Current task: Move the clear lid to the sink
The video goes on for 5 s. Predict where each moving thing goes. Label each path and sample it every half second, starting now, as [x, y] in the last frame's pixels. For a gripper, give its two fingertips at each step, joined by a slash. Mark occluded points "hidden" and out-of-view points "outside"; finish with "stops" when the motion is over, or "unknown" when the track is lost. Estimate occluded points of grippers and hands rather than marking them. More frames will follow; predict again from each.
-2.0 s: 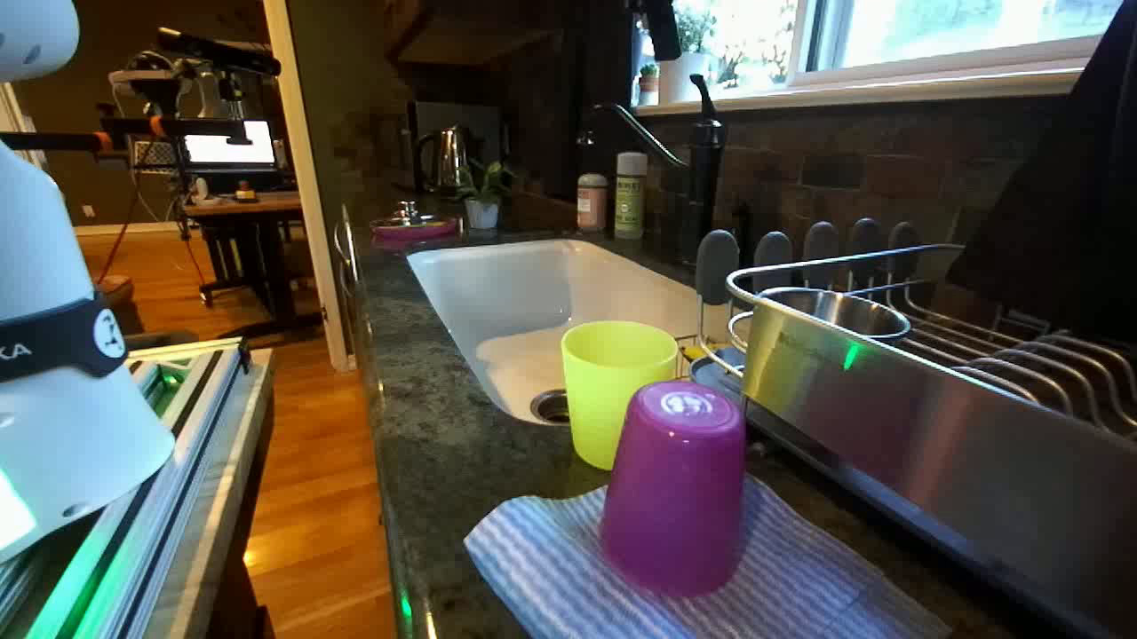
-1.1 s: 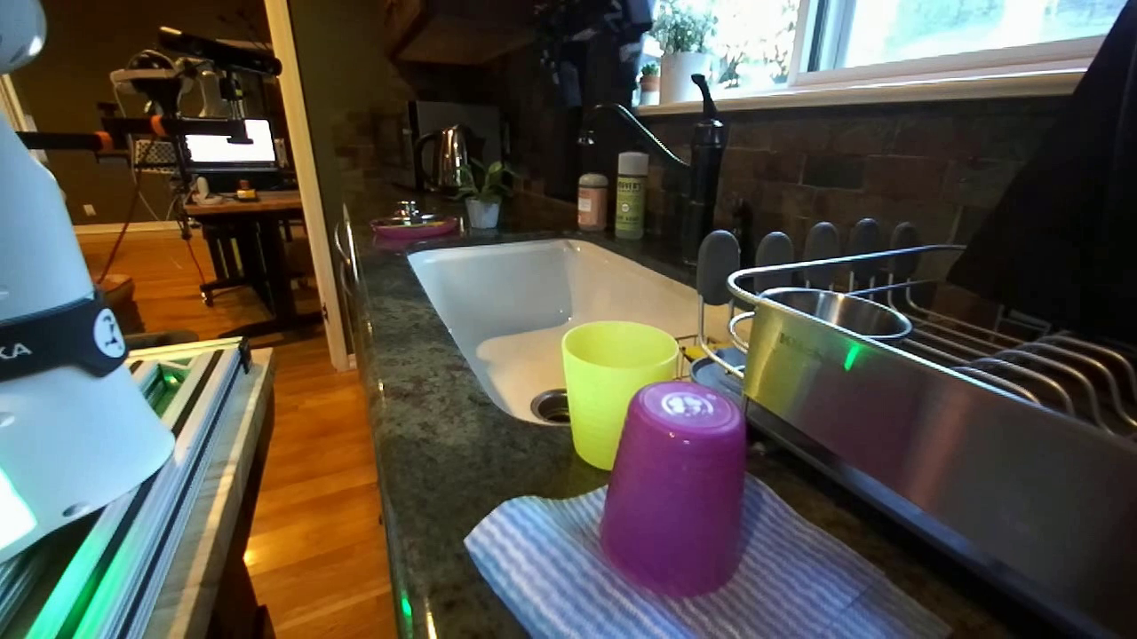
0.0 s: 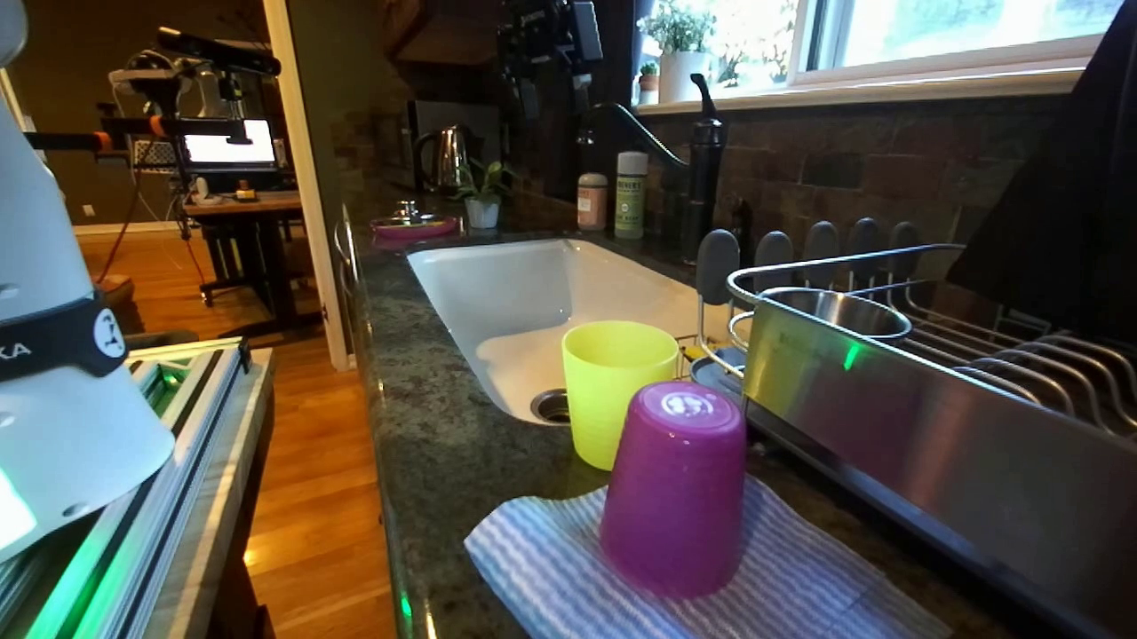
black robot gripper: [533, 119]/[515, 103] [510, 161]/[479, 151] [489, 181]/[455, 176] [490, 196]/[455, 189] [486, 216]/[453, 208] [484, 223]/[452, 214] [476, 227]/[445, 216] [466, 236]/[437, 222] stops

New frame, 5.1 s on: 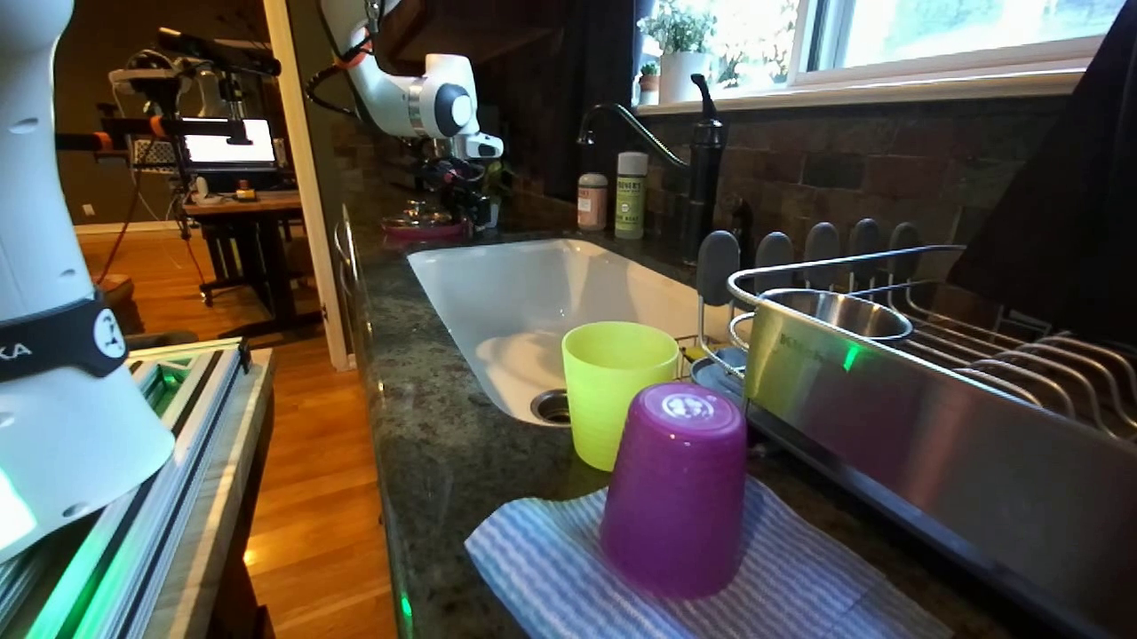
black robot gripper: [471, 238]/[441, 224] [478, 238]/[447, 223] [480, 236]/[449, 222] [466, 229]/[435, 217] [453, 222]/[421, 211] [455, 223]/[423, 212] [458, 224]/[426, 214] [460, 226]/[428, 215] stops

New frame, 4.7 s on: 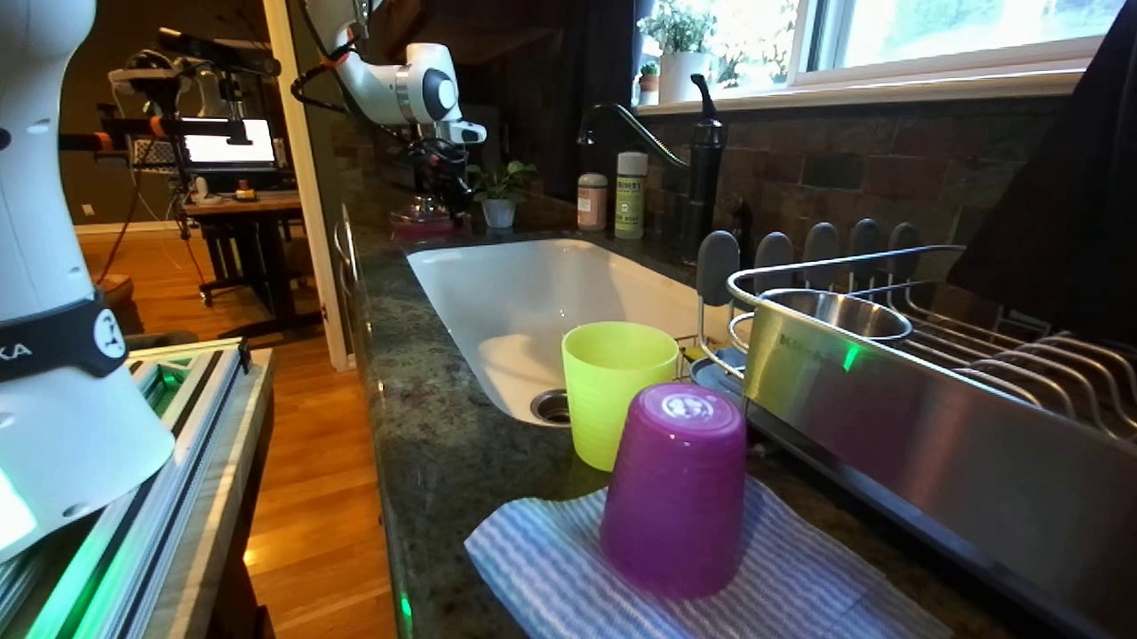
black robot gripper: [457, 225]/[432, 211] [463, 224]/[437, 209] [469, 222]/[442, 206] [460, 227]/[434, 210] [458, 230]/[434, 212] [466, 228]/[439, 213] [472, 211]/[439, 201] [464, 203]/[430, 195] [454, 202]/[419, 195] [448, 208]/[416, 203] [446, 212]/[418, 208]

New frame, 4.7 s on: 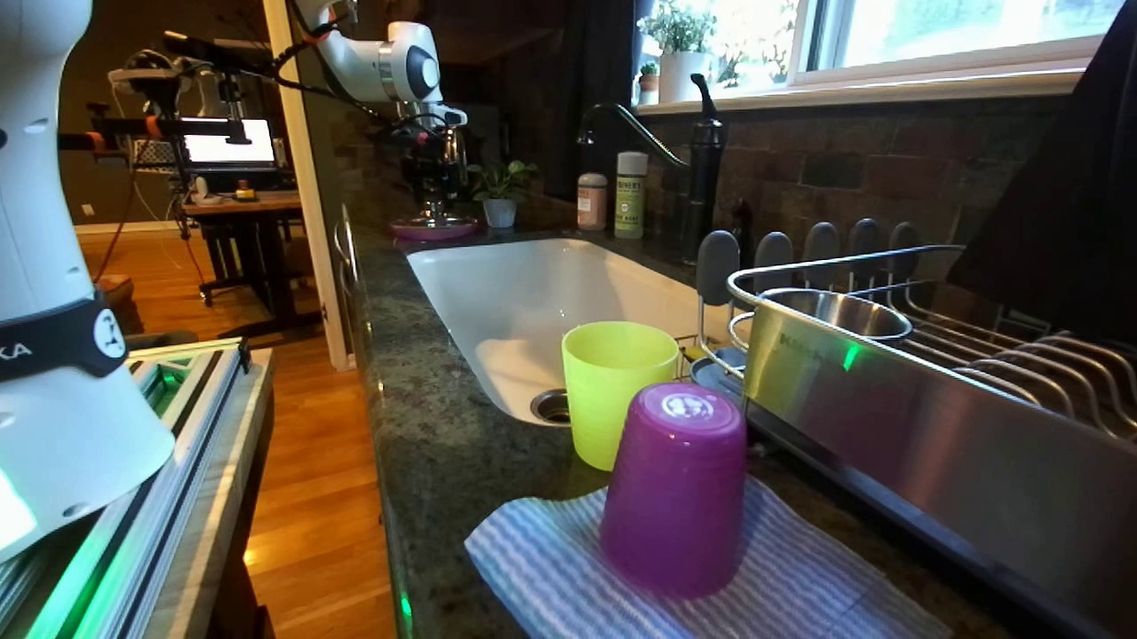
clear glass lid: [433, 218] [433, 218] [433, 218] [437, 218] [448, 212] [451, 210] [464, 219] [479, 232] [503, 254] [538, 285] [551, 314]
black robot gripper: [448, 213]/[416, 208] [444, 212]/[421, 208] [440, 210]/[426, 208] [444, 208]/[433, 206] [455, 202]/[444, 200] [458, 199]/[447, 197] [471, 209]/[459, 207] [486, 221]/[473, 219] [511, 244]/[498, 242] [547, 275]/[532, 273] [560, 305]/[545, 304]

